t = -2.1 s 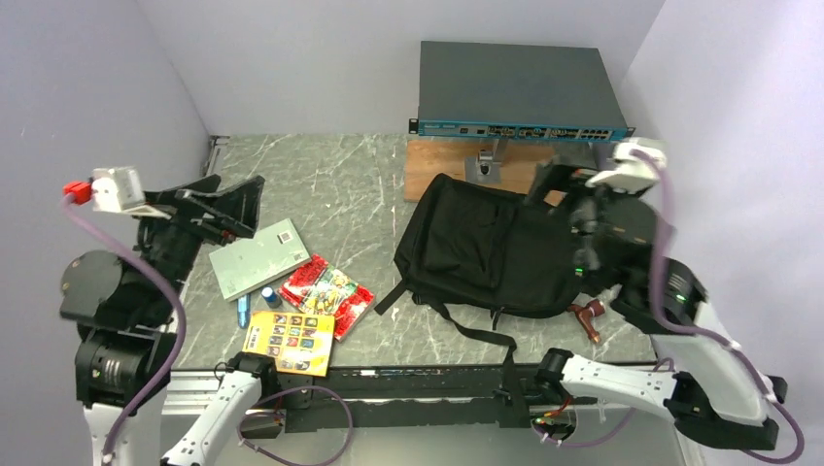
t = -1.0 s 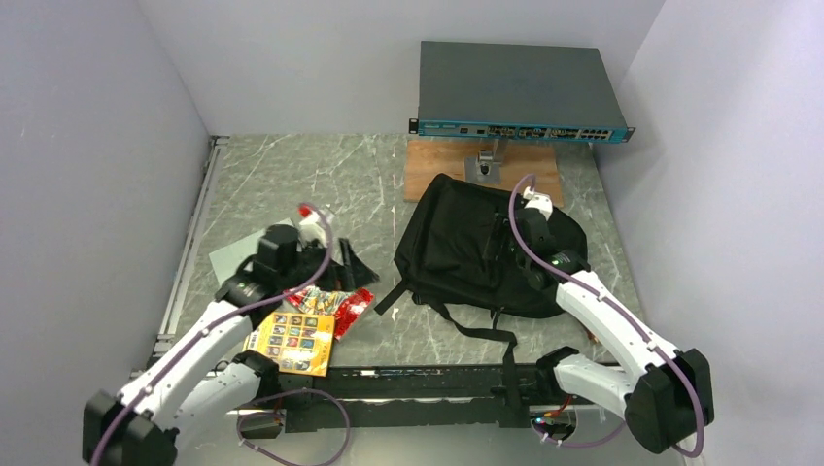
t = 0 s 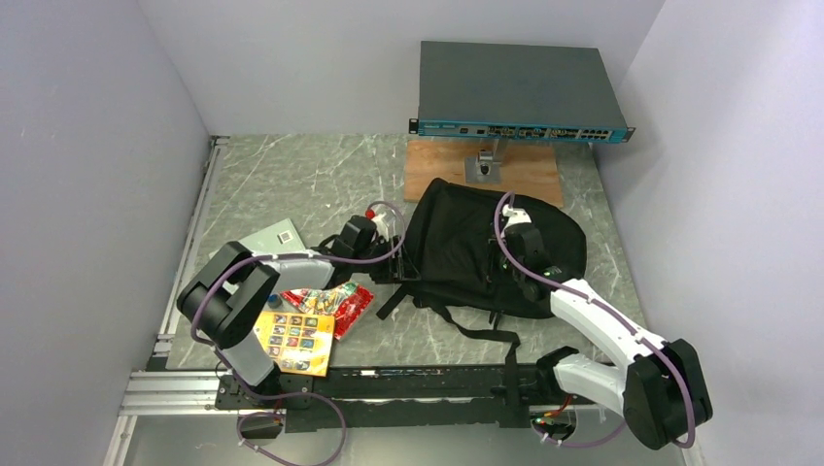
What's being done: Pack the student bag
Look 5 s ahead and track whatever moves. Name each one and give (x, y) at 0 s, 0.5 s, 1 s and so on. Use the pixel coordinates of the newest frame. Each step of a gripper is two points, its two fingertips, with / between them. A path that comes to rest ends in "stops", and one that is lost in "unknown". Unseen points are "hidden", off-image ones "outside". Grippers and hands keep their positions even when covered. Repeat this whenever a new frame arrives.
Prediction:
black backpack: (491, 251) (484, 255) (482, 256) (482, 256) (482, 256) (482, 257) (483, 257) (486, 262) (490, 274) (494, 284) (492, 274)
reddish-brown tap-shaped tool: hidden (587, 318) (587, 318) (587, 318) (587, 318) (587, 318) (587, 318) (589, 322) (594, 333) (599, 344) (599, 344)
robot's left gripper: (406, 279)/(420, 277) (410, 288)/(413, 287) (408, 290)/(411, 289) (409, 290)/(412, 289) (410, 291)/(413, 290) (411, 292)/(414, 291) (412, 293)/(415, 292) (412, 293)/(414, 292) (410, 293)/(412, 292) (394, 280)/(414, 280) (397, 281)/(419, 282)
robot's right gripper: (484, 267)/(486, 267) (482, 244)/(497, 244) (456, 239)/(466, 240) (474, 236)/(487, 241) (475, 233)/(483, 238) (466, 235)/(478, 242) (475, 246)/(475, 246) (468, 302)/(468, 302) (467, 317)/(472, 317) (492, 260)/(517, 268) (500, 276)/(500, 276)

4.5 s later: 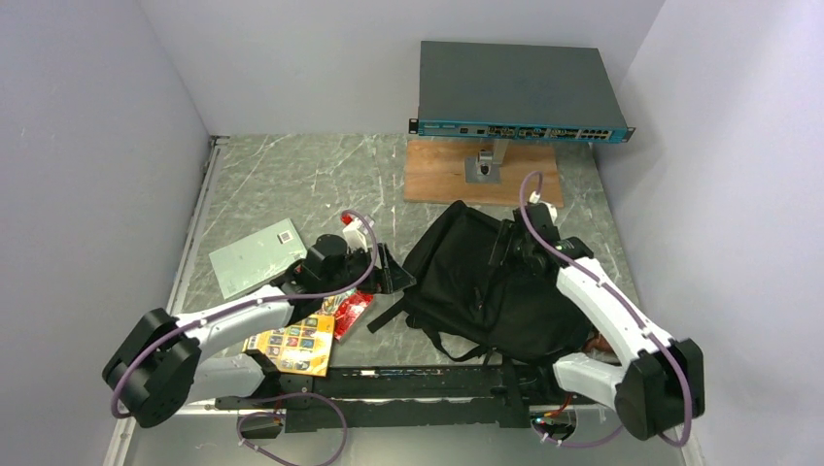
black backpack: (494, 284) (492, 273) (488, 264) (484, 264) (484, 264) (485, 264) (485, 264) (485, 264) (485, 264) (483, 262) (463, 258)
blue glue stick with pale cap: hidden hidden hidden hidden (270, 297) (270, 297) (281, 291) (299, 279) (318, 268) (340, 264) (362, 265)
robot's left gripper: (393, 278)/(414, 279) (397, 282)/(419, 282) (365, 267)/(393, 265) (287, 277)/(319, 261) (251, 294)/(284, 270) (250, 299)/(278, 272) (261, 299)/(276, 284) (269, 286)/(276, 280) (314, 263)/(321, 260) (335, 259)/(341, 257) (358, 259)/(364, 258)
robot's right gripper: (493, 260)/(518, 268) (500, 275)/(500, 275) (493, 246)/(493, 246) (501, 253)/(505, 253) (503, 258)/(503, 258) (501, 263)/(501, 263) (491, 256)/(505, 258) (469, 251)/(490, 257) (473, 251)/(494, 261) (465, 241)/(480, 250) (455, 229)/(455, 229)

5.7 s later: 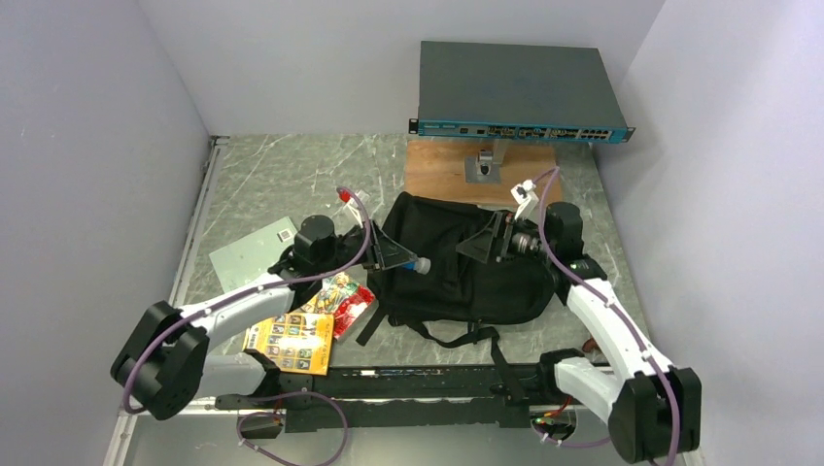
blue glue stick with pale cap: (415, 264) (426, 264) (436, 262) (458, 258) (469, 255) (466, 257) (465, 256) (465, 255) (462, 256) hidden hidden
robot's left gripper: (412, 257)/(416, 256) (429, 256)/(431, 255) (436, 257)/(437, 256) (397, 255)/(419, 255) (375, 277)/(401, 276) (382, 279)/(400, 279) stops
robot's right gripper: (457, 247)/(471, 246) (434, 273)/(438, 269) (436, 268)/(438, 266) (462, 262)/(471, 263) (469, 257)/(479, 259) (461, 264)/(470, 265) (453, 254)/(472, 255) (463, 253)/(467, 253) (461, 256)/(465, 260) (451, 260)/(467, 258) (442, 283)/(451, 277)

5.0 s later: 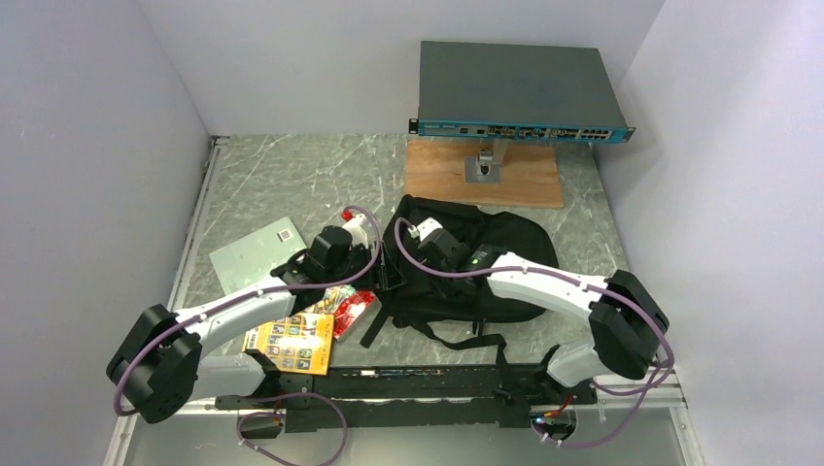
robot's left gripper: (387, 279)/(405, 279) (394, 282)/(412, 282) (400, 286)/(419, 287) (401, 294)/(421, 293) (402, 295)/(421, 293) (403, 296)/(420, 294) (430, 286)/(452, 303) (430, 277)/(448, 308) (450, 273)/(464, 300) (456, 290)/(456, 290) (451, 299)/(451, 299)
robot's right gripper: (443, 283)/(452, 276) (449, 275)/(454, 272) (447, 273)/(453, 269) (445, 280)/(457, 273) (443, 285)/(451, 280) (451, 265)/(451, 265) (455, 260)/(455, 260) (454, 260)/(454, 260) (451, 263)/(451, 263) (454, 263)/(454, 263) (460, 247)/(460, 247)

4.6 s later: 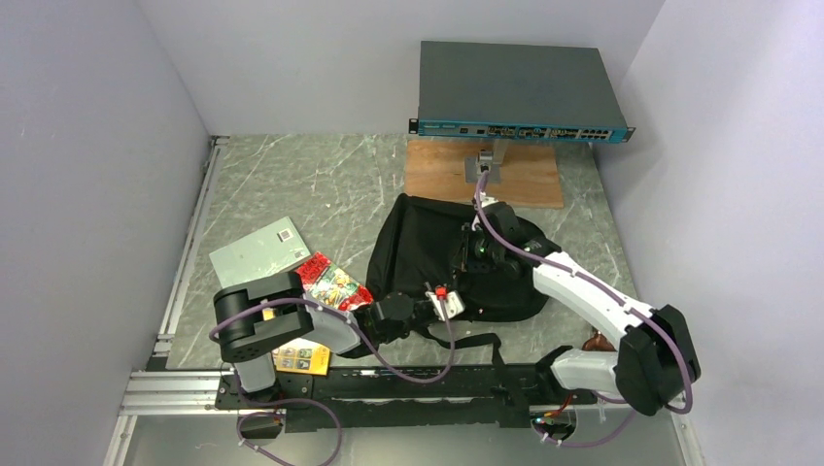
black backpack: (457, 260) (461, 269) (462, 273) (463, 276) (461, 264) (449, 257) (444, 254) (445, 251) (449, 241) (438, 234) (417, 229)
robot's left gripper: (453, 291)/(453, 291) (451, 306)/(451, 306) (452, 310)/(452, 310) (451, 318)/(452, 320) (445, 297)/(446, 298) (405, 263)/(428, 283) (380, 296)/(408, 289) (369, 290)/(399, 278) (372, 257)/(402, 250) (366, 237)/(397, 230) (359, 266)/(384, 258)
robot's right gripper: (456, 262)/(456, 262) (467, 234)/(467, 234) (473, 219)/(473, 219) (469, 204)/(491, 204) (484, 249)/(510, 252) (507, 238)/(537, 250) (502, 250)/(530, 262) (509, 263)/(512, 265) (507, 264)/(507, 264) (486, 277)/(500, 285) (444, 275)/(469, 273)

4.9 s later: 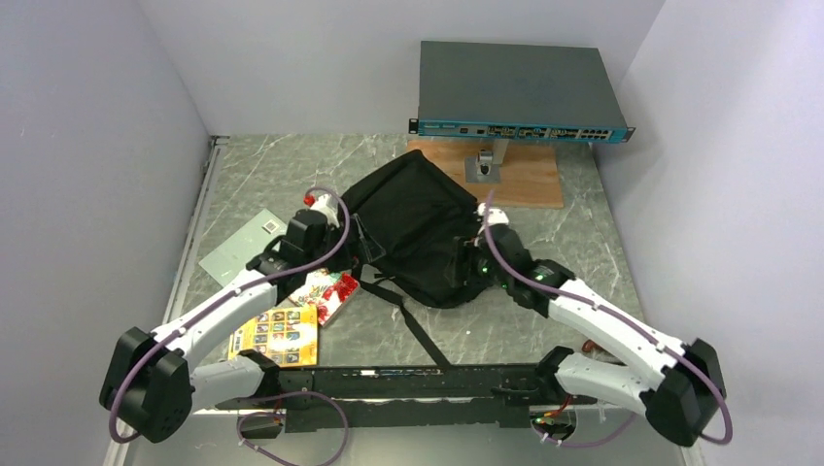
robot's left gripper: (357, 259)/(384, 251) (374, 285)/(389, 279) (373, 268)/(388, 266) (397, 277)/(397, 277) (404, 283)/(404, 283) (403, 283)/(403, 283) (402, 283)/(402, 283) (400, 280)/(400, 280) (387, 260)/(387, 260) (364, 259)/(378, 258) (411, 287)/(423, 280)
robot's right gripper: (448, 271)/(471, 270) (445, 275)/(473, 272) (400, 287)/(411, 284) (449, 281)/(456, 281) (415, 278)/(435, 278) (406, 289)/(416, 291) (404, 291)/(411, 292) (413, 289)/(413, 289) (452, 293)/(452, 293) (458, 285)/(458, 285) (451, 282)/(451, 282)

